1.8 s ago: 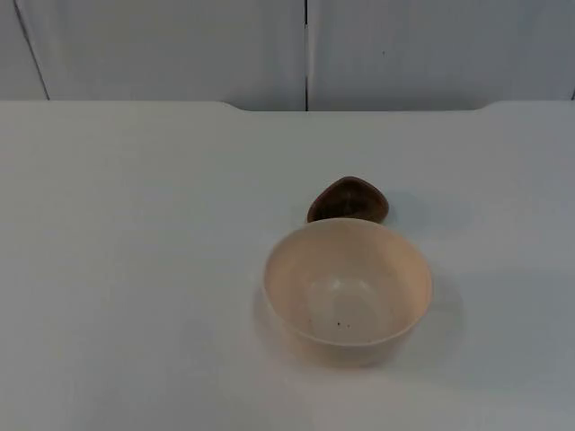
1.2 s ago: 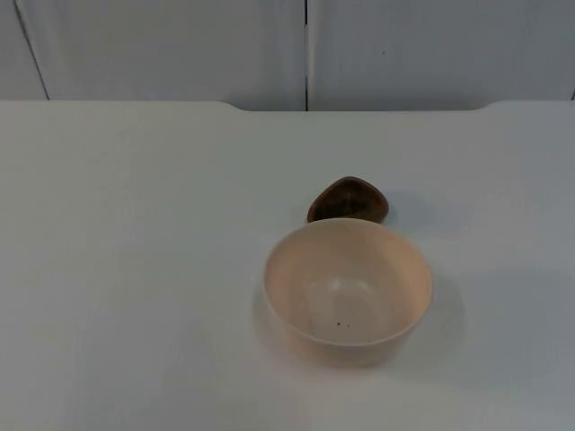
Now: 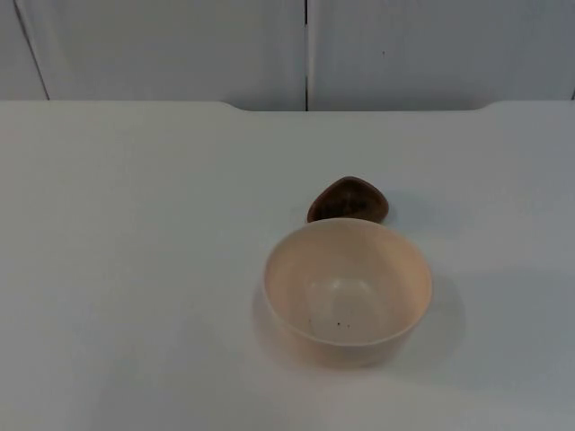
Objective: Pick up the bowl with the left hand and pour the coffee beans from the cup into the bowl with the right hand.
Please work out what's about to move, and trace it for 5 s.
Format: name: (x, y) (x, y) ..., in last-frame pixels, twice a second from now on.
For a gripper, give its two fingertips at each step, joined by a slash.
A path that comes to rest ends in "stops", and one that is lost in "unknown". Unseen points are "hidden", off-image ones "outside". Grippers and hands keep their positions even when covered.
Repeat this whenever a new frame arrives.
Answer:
robot's left gripper: outside outside outside outside outside/(25, 42) (78, 154)/(171, 143) (136, 236)/(224, 230) (170, 238)/(254, 232) (226, 270)/(308, 257) (238, 291)/(317, 274) (246, 287)/(308, 274)

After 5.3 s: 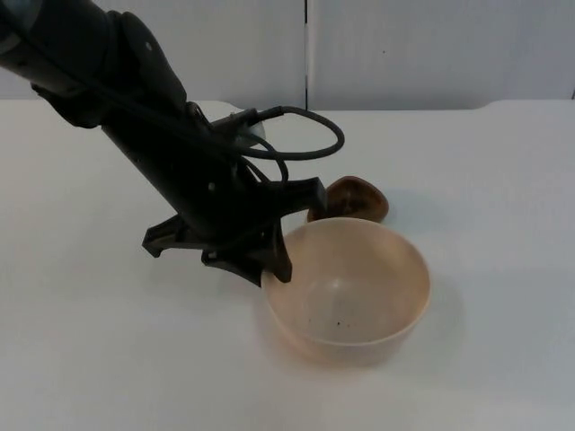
pale pink bowl: (347, 291) (348, 266) (297, 238) (241, 222) (236, 228) (239, 234) (234, 253) (231, 262) stops
robot's left gripper: (271, 282)/(288, 278) (279, 287)/(283, 286) (211, 230)/(215, 229) (158, 224)/(163, 223) (159, 232)/(165, 231) (137, 241)/(143, 239) (149, 250)/(154, 250) (145, 256)/(150, 256) stops

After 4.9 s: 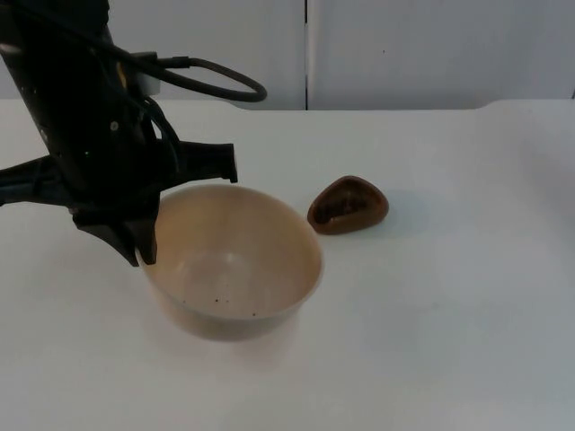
robot's right gripper: outside outside (402, 29)/(469, 12) (350, 87)/(408, 67) (344, 143)/(395, 121) (348, 170)/(392, 147) (351, 192)/(390, 172) (358, 186)/(378, 176) (353, 193)/(372, 184) (356, 193)/(368, 187) (358, 192)/(365, 188)

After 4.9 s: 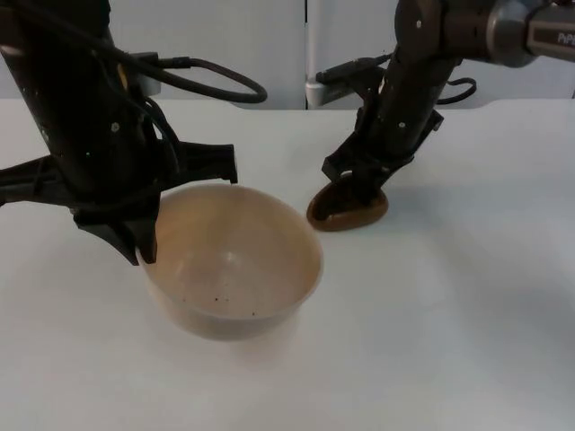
pale pink bowl: (230, 262) (230, 262) (230, 262) (230, 262) (231, 261) (235, 257) (236, 256) (238, 254) stops
brown triangular wooden cup: (348, 204) (349, 192) (361, 106) (372, 26) (381, 23) (391, 122) (381, 140) (374, 102) (360, 64) (339, 25) (325, 0)
dark coffee beans: (339, 207) (340, 196) (350, 109) (358, 35) hidden (373, 128) (361, 150) (354, 115) (340, 82) (320, 50) (308, 24)
robot's left gripper: (146, 256)/(152, 255) (146, 256)/(152, 255) (146, 256)/(152, 255) (146, 256)/(152, 255) (146, 256)/(152, 255) (150, 251)/(156, 250) (152, 251)/(157, 250) (154, 249)/(160, 248) stops
robot's right gripper: (359, 192)/(365, 188) (362, 181)/(369, 178) (376, 116)/(383, 114) outside outside (406, 119)/(414, 115) (394, 127)/(402, 121) (381, 96)/(389, 88) (376, 24)/(383, 13) outside outside

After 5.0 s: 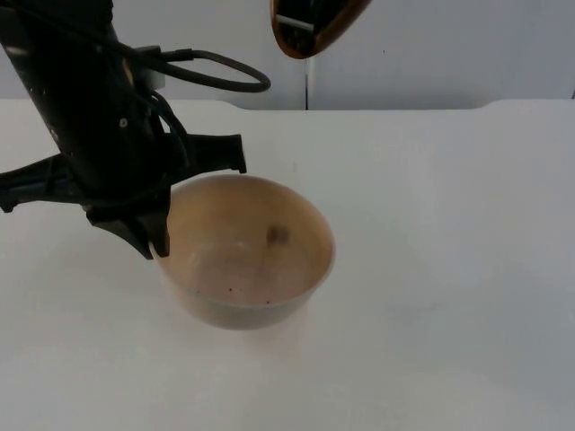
brown triangular wooden cup: (325, 0) (318, 0) (308, 0) (313, 0) (311, 0) (308, 0) (304, 0) (300, 0) (311, 0) (320, 10) (331, 32)
dark coffee beans: (308, 24) (302, 6) (295, 0) (253, 290) (253, 290) (254, 289) (254, 290) (254, 287) stops
robot's right gripper: outside outside outside outside outside outside outside outside outside outside (365, 15)/(372, 4)

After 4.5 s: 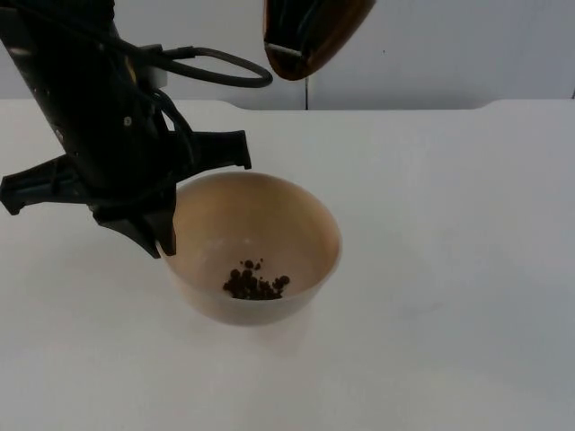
pale pink bowl: (249, 249) (246, 249) (242, 249) (239, 249) (243, 257) (247, 264) (251, 272) (247, 274) (242, 276) (239, 278) (238, 279)
brown triangular wooden cup: (320, 10) (331, 32) (342, 55) (353, 77) (380, 139) (407, 200) (434, 261) (433, 284) (431, 307) stops
dark coffee beans: (255, 286) (251, 286) (246, 286) (242, 286) (246, 292) (250, 298) (254, 304) (253, 307) stops
robot's left gripper: (165, 249)/(171, 248) (165, 249)/(171, 248) (166, 248)/(171, 247) (158, 246)/(163, 245) (151, 232)/(156, 232) (168, 240)/(173, 240) (177, 264)/(182, 264) (174, 273)/(178, 273) (170, 269)/(174, 270) (138, 253)/(222, 261) (133, 182)/(226, 188)
robot's right gripper: outside (365, 15)/(372, 4) (368, 40)/(376, 31) (369, 46)/(378, 38) (433, 41)/(441, 37) (451, 187)/(459, 184) (462, 250)/(471, 248) (462, 299)/(471, 296) (459, 300)/(469, 298) (431, 303)/(492, 291) (444, 182)/(512, 173)

